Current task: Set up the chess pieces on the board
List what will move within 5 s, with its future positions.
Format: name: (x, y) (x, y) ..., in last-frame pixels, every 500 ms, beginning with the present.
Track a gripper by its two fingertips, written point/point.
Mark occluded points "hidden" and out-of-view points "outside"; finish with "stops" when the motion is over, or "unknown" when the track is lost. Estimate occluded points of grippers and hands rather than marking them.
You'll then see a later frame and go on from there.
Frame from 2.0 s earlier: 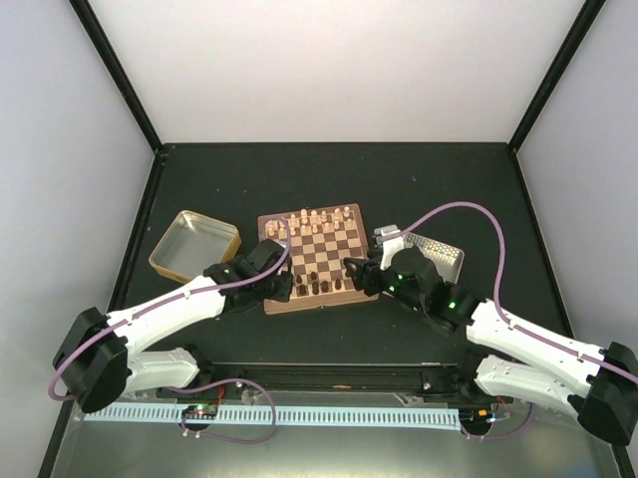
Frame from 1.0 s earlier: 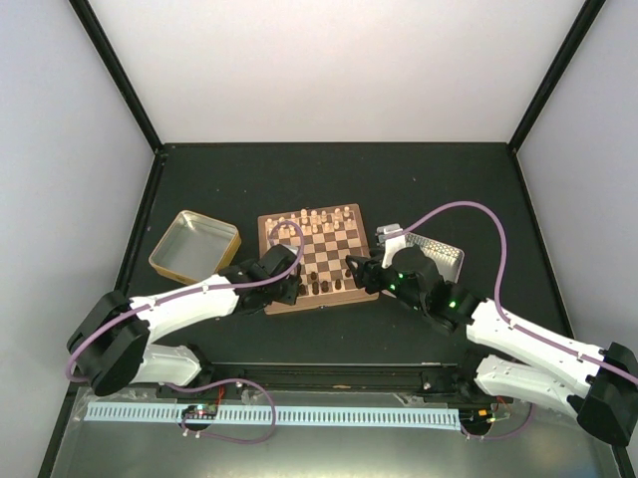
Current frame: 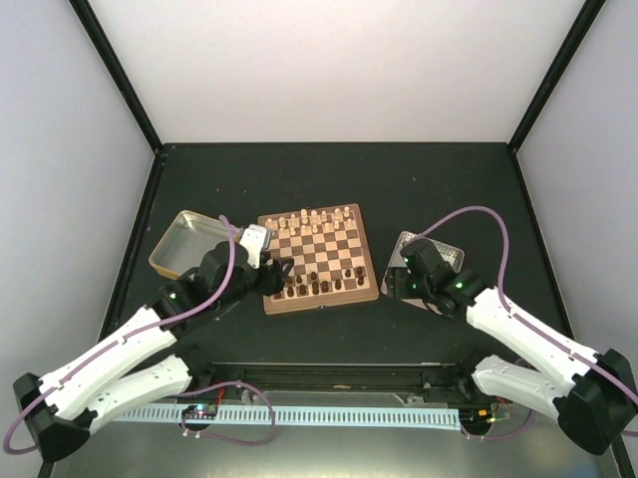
pink metal tray: (423, 271) (427, 275) (432, 281) (435, 284) stops
robot's left gripper: (270, 255)/(293, 262) (276, 255)/(299, 265) (280, 251)/(303, 260) (284, 246)/(307, 256) (287, 245)/(310, 255) (287, 245)/(310, 255) (293, 243)/(316, 253) (339, 252)/(357, 269) (373, 268)/(382, 284) (385, 264)/(387, 268) (384, 262)/(387, 269)
robot's right gripper: (386, 278)/(413, 278) (390, 289)/(405, 288) (395, 272)/(404, 273) (419, 267)/(436, 274) (412, 272)/(430, 277) (418, 270)/(428, 273) (416, 261)/(420, 263) (390, 253)/(391, 256) (381, 259)/(381, 264) stops

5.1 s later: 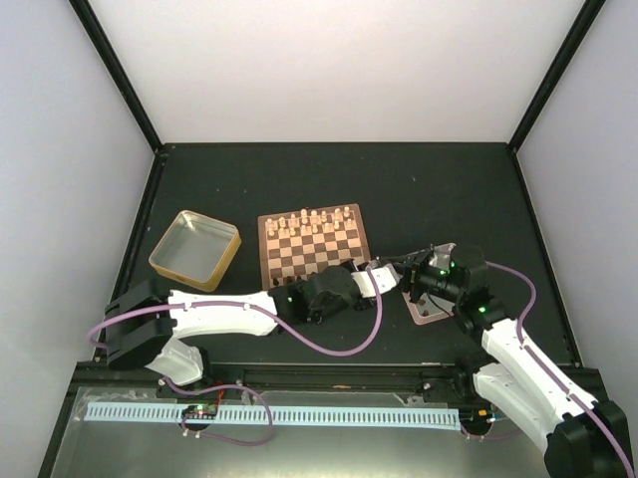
dark chess pawn: (425, 313) (425, 313) (425, 313) (425, 313) (425, 313) (425, 313) (425, 313) (425, 313) (425, 313) (422, 311) (410, 306)
robot's left gripper: (384, 263)/(387, 269) (382, 263)/(385, 269) (377, 266)/(379, 269) (358, 262)/(360, 265) (346, 279)/(349, 281) (350, 280)/(352, 282) (351, 277)/(355, 281) (348, 272)/(357, 282) (329, 223)/(351, 239) (305, 204)/(331, 216) (307, 194)/(332, 205)
robot's right gripper: (380, 260)/(380, 265) (380, 261)/(380, 265) (381, 256)/(381, 272) (394, 260)/(401, 277) (407, 255)/(418, 271) (408, 256)/(419, 272) (408, 257)/(419, 272) (407, 257)/(418, 272) (395, 277)/(416, 284) (394, 278)/(403, 280) (389, 259)/(400, 264)

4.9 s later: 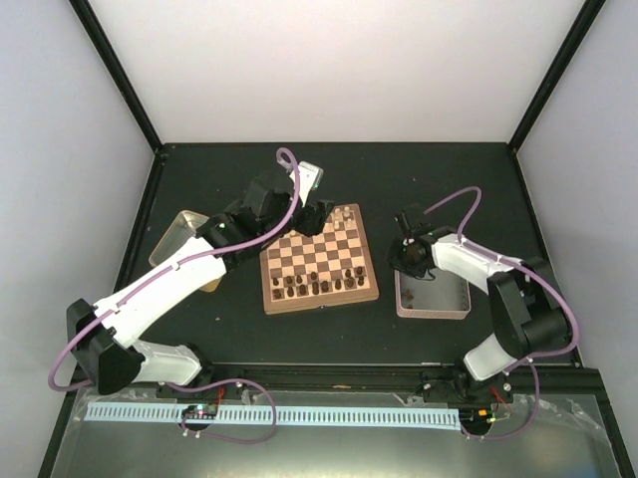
dark chess pawn: (408, 295) (408, 295) hidden hidden hidden (382, 259) (364, 242) (357, 235) (357, 235) hidden hidden
robot's left gripper: (307, 194)/(332, 205) (307, 196)/(332, 206) (301, 199)/(327, 209) (301, 199)/(326, 210) (300, 200)/(326, 211) (312, 216)/(337, 229) (347, 236)/(361, 246) (354, 235)/(366, 242) (355, 237)/(358, 238) (329, 257)/(332, 259) (323, 266)/(326, 267)
robot's right gripper: (390, 262)/(399, 266) (407, 270)/(421, 274) (406, 295)/(421, 296) (409, 290)/(417, 291) (409, 283)/(413, 284) (393, 256)/(395, 258) (361, 234)/(362, 239) (360, 231)/(360, 235) (360, 227)/(361, 243) (390, 233)/(402, 249) (407, 241)/(424, 254)

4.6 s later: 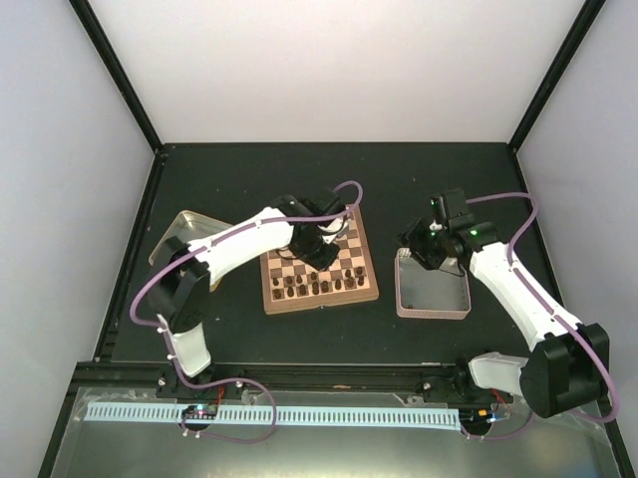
pink metal tray: (433, 283) (433, 283) (433, 283) (433, 283) (433, 283) (433, 283) (433, 283) (433, 283) (433, 283) (425, 273) (424, 266)
dark chess pawn: (410, 306) (410, 306) (410, 306) (410, 306) (410, 306) (410, 306) (410, 306) (410, 306) (410, 306) (401, 291) (396, 281)
robot's left gripper: (323, 263)/(326, 265) (322, 271)/(324, 272) (323, 274)/(326, 275) (322, 277)/(325, 279) (321, 271)/(329, 274) (317, 253)/(328, 257) (299, 224)/(309, 226) stops
robot's right gripper: (398, 238)/(412, 253) (407, 241)/(425, 253) (408, 242)/(426, 254) (409, 243)/(427, 255) (412, 242)/(431, 253) (409, 254)/(441, 257) (410, 247)/(442, 241) (411, 241)/(438, 234) (414, 255)/(443, 250) (414, 244)/(443, 238) (420, 238)/(445, 234)

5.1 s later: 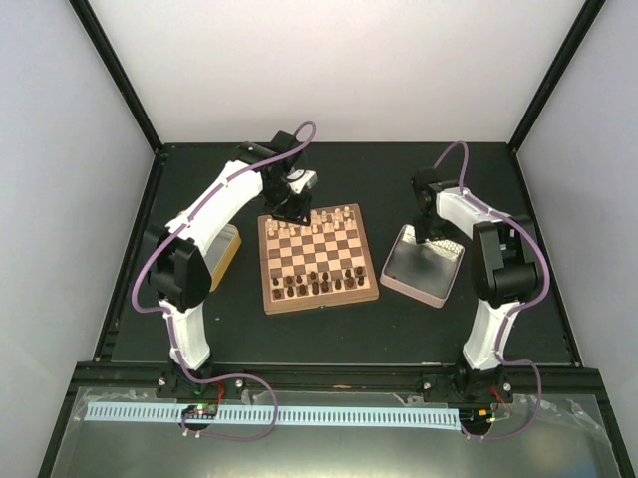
dark chess pawn: (394, 277) (387, 272) (390, 261) (393, 254) (393, 254) (394, 252) (395, 249) (381, 240) (360, 233) (342, 228) (341, 226)
robot's left gripper: (299, 223)/(309, 225) (300, 223)/(310, 225) (301, 224)/(311, 225) (306, 222)/(318, 224) (303, 225)/(316, 226) (304, 225)/(316, 226) (304, 225)/(316, 226) (317, 220)/(334, 222) (336, 226)/(348, 231) (337, 232)/(345, 235) (340, 231)/(343, 233)
robot's right gripper: (426, 240)/(446, 237) (448, 264)/(458, 264) (450, 272)/(461, 276) (415, 238)/(427, 247) (396, 247)/(399, 254) (394, 248)/(397, 255) (396, 247)/(397, 249) (398, 230)/(399, 232) (349, 232)/(350, 234) (344, 226)/(344, 228) (341, 218)/(345, 227)

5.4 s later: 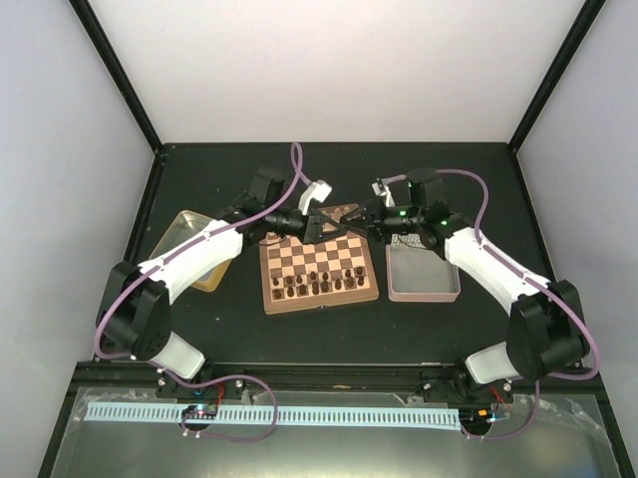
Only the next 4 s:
dark chess pawn: (340, 223) (344, 223) hidden hidden hidden hidden hidden (336, 274) (336, 274)
robot's left gripper: (344, 231)/(346, 233) (345, 234)/(347, 236) (299, 230)/(315, 234) (267, 231)/(287, 231) (264, 231)/(284, 230) (263, 230)/(283, 229) (263, 230)/(284, 229) (237, 221)/(269, 221) (190, 242)/(229, 246)
robot's right gripper: (341, 220)/(343, 225) (343, 223)/(344, 223) (341, 231)/(343, 231) (334, 267)/(336, 266) (333, 268)/(335, 267) (330, 269)/(334, 266) (330, 269)/(339, 265) (360, 224)/(390, 220) (444, 240)/(490, 247)

